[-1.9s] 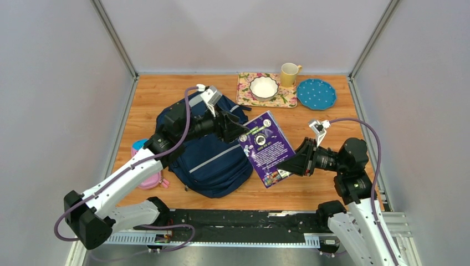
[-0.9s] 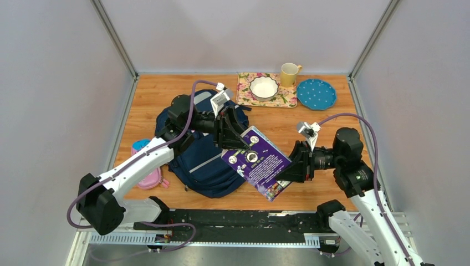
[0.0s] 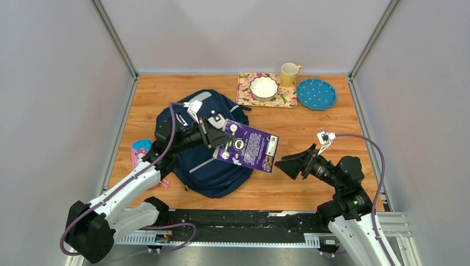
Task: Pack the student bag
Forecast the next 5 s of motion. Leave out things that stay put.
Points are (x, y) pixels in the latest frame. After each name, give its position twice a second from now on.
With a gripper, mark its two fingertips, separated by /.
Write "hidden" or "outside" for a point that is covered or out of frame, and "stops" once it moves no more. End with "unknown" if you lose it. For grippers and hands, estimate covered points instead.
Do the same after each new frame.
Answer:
purple book: (246, 146) (253, 140) (256, 145) (272, 145) (290, 145) (292, 149) (292, 150) (292, 150) (292, 150) (292, 151) (277, 154)
robot's left gripper: (234, 137)/(235, 137) (237, 131)/(237, 131) (240, 134)/(239, 134) (240, 136)/(239, 136) (226, 154)/(236, 160) (233, 170)/(241, 178) (233, 175)/(239, 181) (237, 176)/(237, 176) (235, 176)/(238, 179) (235, 177)/(235, 177) (237, 143)/(237, 143)
robot's right gripper: (275, 163)/(281, 158) (271, 153)/(275, 151) (271, 148)/(270, 147) (270, 149)/(270, 149) (296, 152)/(297, 153) (299, 155)/(301, 157) (299, 155)/(301, 157) (299, 155)/(301, 157) (299, 156)/(300, 157) (298, 156)/(300, 157) (290, 161)/(291, 162)

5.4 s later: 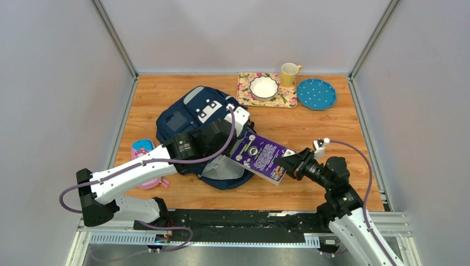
robot's left gripper: (232, 139)/(232, 139) (232, 139)/(232, 139) (234, 140)/(234, 140) (230, 143)/(230, 143) (231, 145)/(231, 145) (230, 146)/(230, 146) (229, 147)/(229, 147) (230, 151)/(230, 151) (231, 161)/(231, 161) (232, 162)/(232, 162) (234, 166)/(240, 169)
robot's right gripper: (274, 160)/(274, 162) (252, 156)/(252, 158) (237, 138)/(238, 140) (224, 132)/(226, 137) (226, 142)/(232, 153) (222, 140)/(223, 141) (227, 140)/(231, 146) (253, 150)/(264, 157) (253, 157)/(269, 163) (249, 158)/(258, 161) (260, 165)/(260, 165)

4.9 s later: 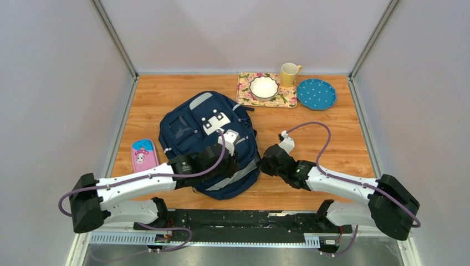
navy blue backpack: (210, 145) (214, 148) (214, 148) (214, 148) (214, 148) (214, 148) (217, 146) (221, 144) (226, 141) stops
robot's left gripper: (233, 163)/(238, 166) (215, 152)/(229, 157) (191, 175)/(206, 175) (182, 181)/(198, 177) (176, 185)/(191, 178) (178, 185)/(194, 179) (193, 178)/(197, 176) (210, 174)/(210, 174) (218, 172)/(218, 172) stops
robot's right gripper: (258, 163)/(258, 163) (263, 161)/(275, 167) (265, 164)/(277, 168) (258, 174)/(273, 175) (264, 169)/(280, 170) (255, 178)/(270, 181) (254, 178)/(267, 181) (248, 186)/(258, 188) (231, 194)/(240, 193) (220, 187)/(231, 185) (221, 182)/(228, 181)

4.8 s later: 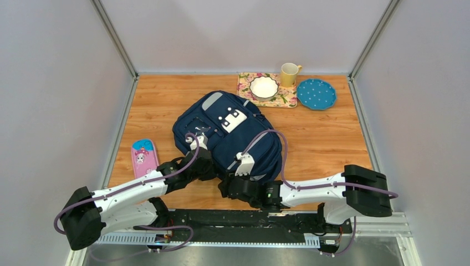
robot's left gripper: (220, 171)/(220, 171) (221, 170)/(221, 170) (221, 168)/(221, 168) (218, 168)/(218, 168) (216, 171)/(216, 171) (217, 172)/(217, 172) (217, 172)/(217, 172) (215, 173)/(215, 173) (207, 173)/(207, 173) (193, 174)/(207, 173) (203, 189)/(216, 186)
robot's right gripper: (220, 184)/(228, 183) (218, 180)/(230, 179) (228, 177)/(228, 177) (237, 181)/(237, 181) (238, 187)/(241, 185) (239, 185)/(242, 184) (235, 186)/(241, 185) (238, 186)/(239, 186) (248, 193)/(248, 193) (245, 198)/(245, 198) (243, 197)/(243, 197)

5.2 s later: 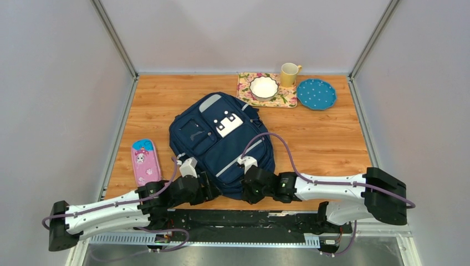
navy blue backpack: (222, 146) (222, 146) (222, 146) (222, 146) (221, 146) (217, 146) (213, 147) stops
robot's left gripper: (208, 196)/(221, 192) (219, 193)/(231, 187) (222, 194)/(228, 190) (219, 192)/(229, 185) (219, 189)/(222, 186) (209, 185)/(209, 185) (195, 188)/(201, 186) (198, 172)/(212, 178) (229, 183)/(236, 198) (236, 194)/(237, 199) (236, 197)/(236, 197)

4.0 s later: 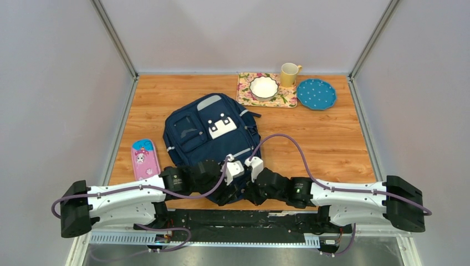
robot's left gripper: (229, 183)/(236, 198) (236, 195)/(237, 199) (236, 197)/(236, 197) (239, 195)/(239, 195) (240, 195)/(240, 195) (239, 195)/(239, 195) (239, 195)/(239, 195) (239, 195)/(239, 195) (239, 195)/(239, 195) (233, 194)/(233, 194) (218, 195)/(218, 195)
robot's right gripper: (244, 196)/(244, 196) (245, 198)/(245, 198) (245, 199)/(245, 198) (241, 198)/(246, 196) (241, 198)/(246, 197) (244, 196)/(244, 196) (244, 193)/(249, 191) (242, 192)/(247, 190) (245, 190)/(246, 190) (252, 186)/(252, 186) (244, 194)/(245, 194)

